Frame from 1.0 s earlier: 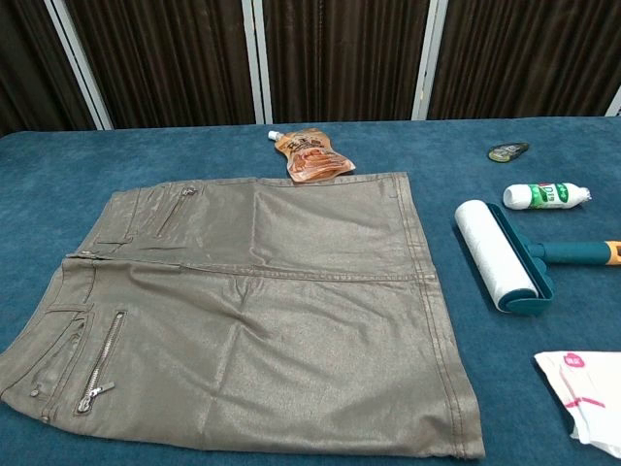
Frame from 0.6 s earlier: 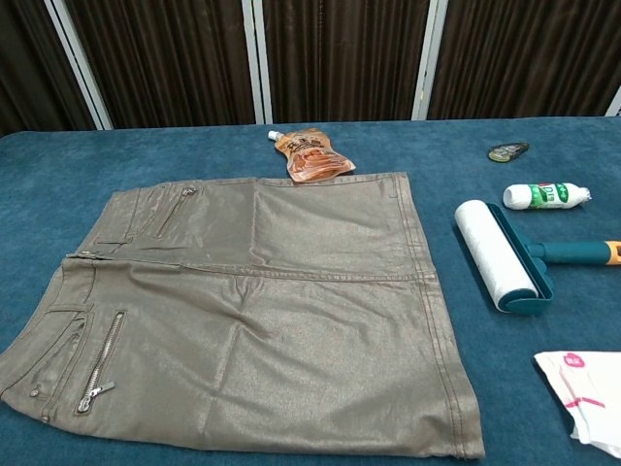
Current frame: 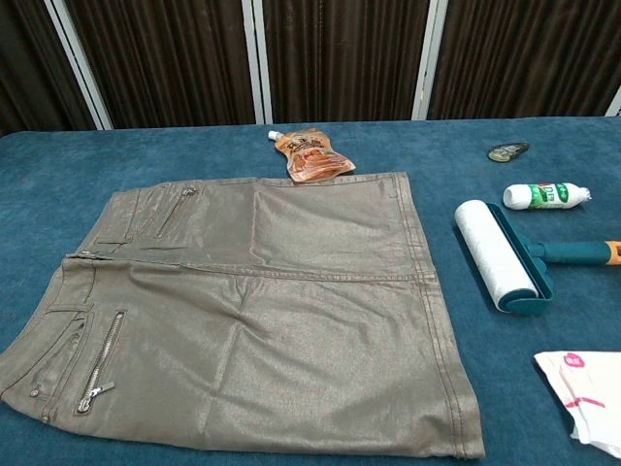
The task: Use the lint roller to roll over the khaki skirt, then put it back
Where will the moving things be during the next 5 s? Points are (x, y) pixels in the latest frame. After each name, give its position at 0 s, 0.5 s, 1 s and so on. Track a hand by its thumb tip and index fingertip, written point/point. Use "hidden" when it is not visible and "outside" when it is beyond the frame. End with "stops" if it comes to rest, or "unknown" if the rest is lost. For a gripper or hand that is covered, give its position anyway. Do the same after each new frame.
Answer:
teal lint roller with white roll: (520, 255) (520, 255) (520, 255) (521, 250) (508, 242) (421, 224) (348, 255) (347, 284) (441, 258) (415, 273) (313, 333)
five-fingered robot hand: outside (606, 270)/(548, 207) (571, 265)/(518, 213) (558, 257)/(516, 222) (546, 230)/(518, 212) (456, 192)/(431, 183) (383, 217)/(357, 208) (380, 249)/(355, 240) (479, 235)/(456, 226) (453, 243)/(430, 235) (350, 290)/(327, 284)

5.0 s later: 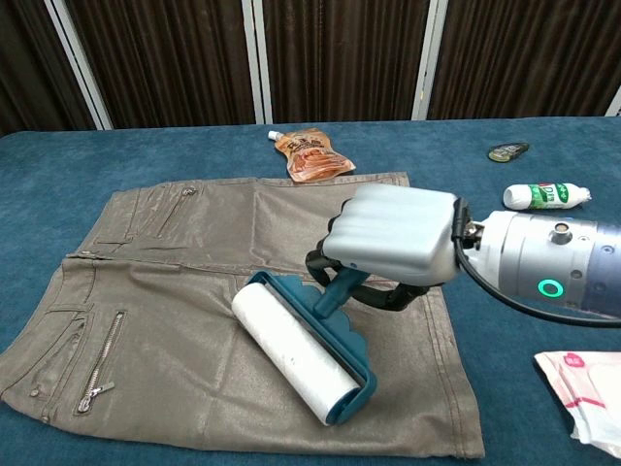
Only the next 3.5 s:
teal lint roller with white roll: (313, 333) (401, 284) (416, 275) (349, 319) (357, 314) (460, 261) (516, 253) (518, 257)
five-fingered robot hand: (350, 290)/(327, 284) (437, 254)/(414, 246) (451, 247)/(428, 239) (385, 280)/(362, 273) (394, 278)/(371, 270) (496, 242)/(474, 232) (555, 240)/(531, 229) (619, 231)/(557, 152)

